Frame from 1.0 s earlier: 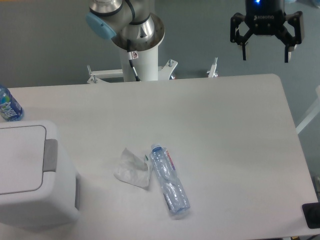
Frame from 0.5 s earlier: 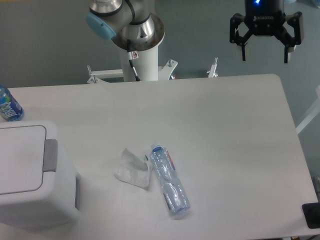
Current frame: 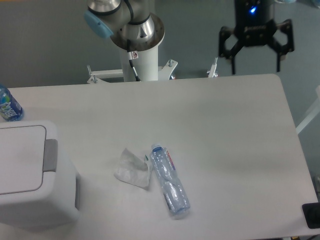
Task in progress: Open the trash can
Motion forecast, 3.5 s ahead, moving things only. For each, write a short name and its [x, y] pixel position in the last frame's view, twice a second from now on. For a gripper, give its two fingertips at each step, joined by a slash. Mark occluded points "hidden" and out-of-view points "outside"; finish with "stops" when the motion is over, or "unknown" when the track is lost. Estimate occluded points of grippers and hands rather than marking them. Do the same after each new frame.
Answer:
gripper: [283, 67]/[242, 71] [220, 105]/[182, 108] [159, 137]/[120, 140] [126, 147]/[86, 148] [106, 156]/[65, 155] [101, 158]/[61, 156] [101, 160]/[60, 159] [101, 160]/[60, 159]

